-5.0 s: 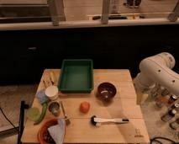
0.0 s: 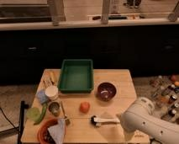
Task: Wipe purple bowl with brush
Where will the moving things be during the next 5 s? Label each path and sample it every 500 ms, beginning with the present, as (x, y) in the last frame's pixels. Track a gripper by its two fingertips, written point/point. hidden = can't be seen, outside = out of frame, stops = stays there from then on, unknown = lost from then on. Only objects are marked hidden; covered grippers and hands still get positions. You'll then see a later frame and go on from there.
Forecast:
robot's right gripper: (127, 142)/(117, 117) (126, 141)/(115, 117) (125, 141)/(115, 117) (124, 140)/(114, 117) (125, 140)/(114, 117) (125, 139)/(114, 118) stops

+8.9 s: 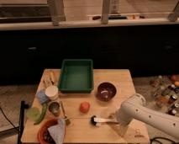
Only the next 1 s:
white dish brush with black bristles: (109, 121) (110, 123) (111, 124)
robot's right gripper: (121, 136)/(110, 116) (116, 130)/(111, 120) (115, 125)/(114, 124)

